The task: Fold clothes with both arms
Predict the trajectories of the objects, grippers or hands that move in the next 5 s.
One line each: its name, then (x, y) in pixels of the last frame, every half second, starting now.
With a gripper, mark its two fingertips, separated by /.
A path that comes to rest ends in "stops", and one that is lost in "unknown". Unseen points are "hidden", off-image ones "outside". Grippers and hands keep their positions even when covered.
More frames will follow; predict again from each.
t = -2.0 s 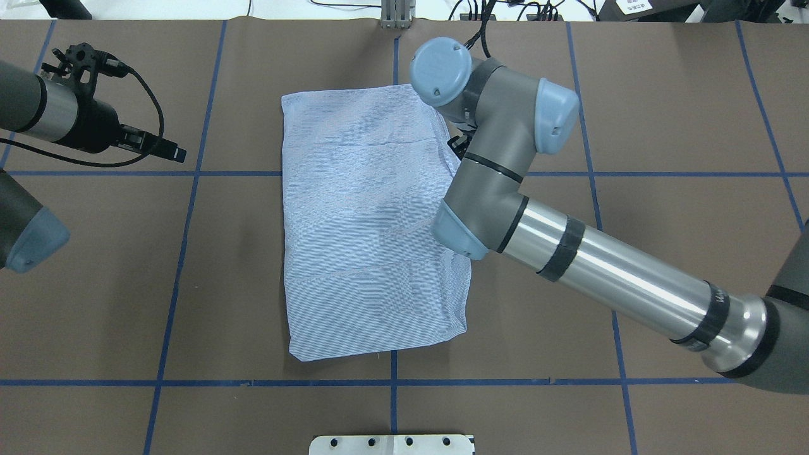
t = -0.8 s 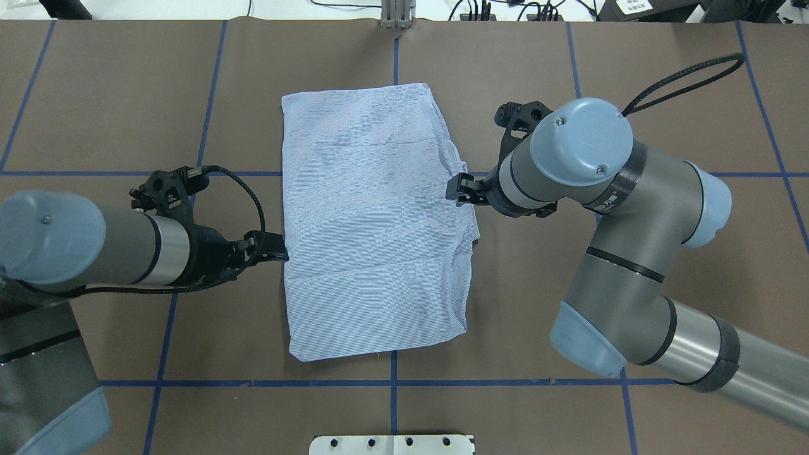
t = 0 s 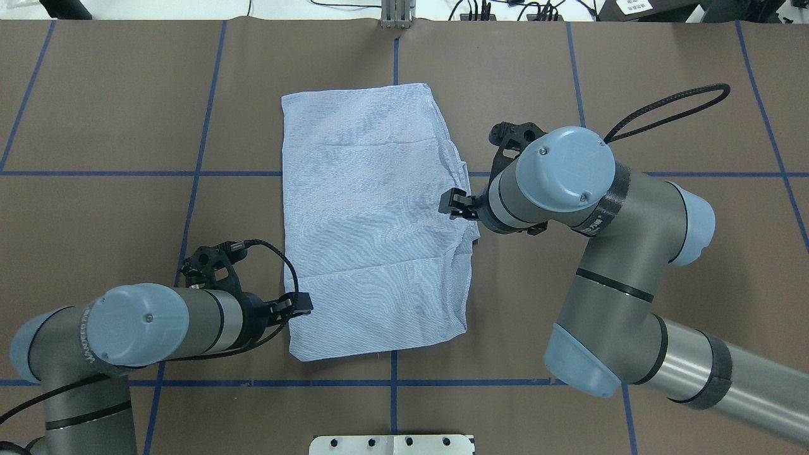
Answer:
robot's left gripper: (264, 327)/(308, 310) (287, 340)/(319, 328) (290, 342)/(317, 332) (301, 339)/(308, 336) (307, 337)/(307, 337) stops
robot's right gripper: (453, 215)/(504, 227) (453, 214)/(504, 226) (453, 215)/(503, 227) (444, 220)/(493, 237) (421, 238)/(462, 268) (412, 271)/(446, 306) (418, 286)/(450, 322) (424, 296)/(457, 333) (422, 297)/(454, 332) (421, 297)/(445, 327) (429, 309)/(431, 313)

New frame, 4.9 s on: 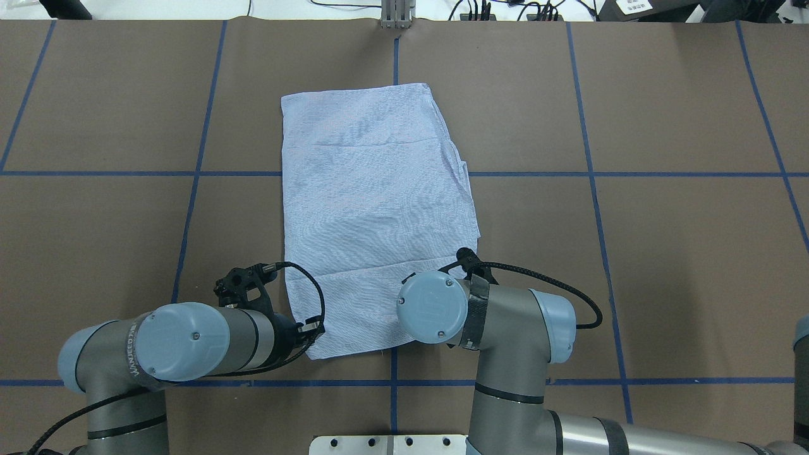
light blue striped shirt: (374, 222) (374, 223) (373, 225) (383, 264) (393, 289) (396, 271) (397, 260) (398, 253) (399, 237) (399, 232) (399, 230)
robot's left gripper: (309, 336)/(310, 336) (311, 336)/(311, 336) (320, 344)/(321, 344) (322, 372)/(323, 372) (313, 360)/(314, 360) (322, 277)/(323, 277) (306, 235)/(306, 234) (313, 216)/(314, 216) (324, 195)/(326, 195) (302, 184)/(339, 176) (263, 187)/(312, 186)
robot's right gripper: (427, 307)/(435, 316) (424, 302)/(426, 304) (433, 294)/(434, 296) (453, 347)/(455, 350) (459, 354)/(460, 356) (445, 296)/(447, 298) (442, 253)/(444, 254) (438, 208)/(439, 210) (447, 181)/(449, 183) (433, 161)/(450, 171) (403, 154)/(447, 180)

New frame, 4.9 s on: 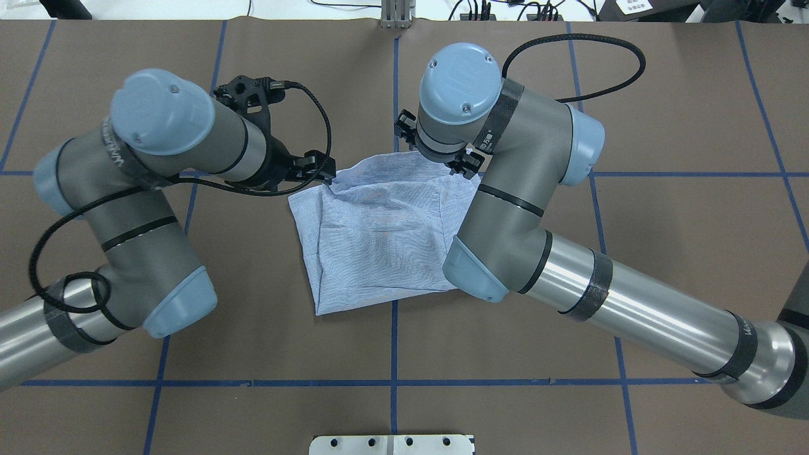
robot's left gripper: (271, 186)/(320, 183) (230, 177)/(278, 182) (188, 156)/(235, 165) (178, 148)/(225, 157) (176, 147)/(222, 156) (143, 144)/(190, 155) (20, 120)/(70, 142) outside outside outside outside
robot's right gripper: (409, 149)/(449, 173) (375, 197)/(420, 214) (347, 204)/(393, 210) (339, 185)/(382, 187) (317, 136)/(363, 140) (336, 128)/(384, 133) (523, 136)/(576, 129) (772, 156)/outside outside outside outside

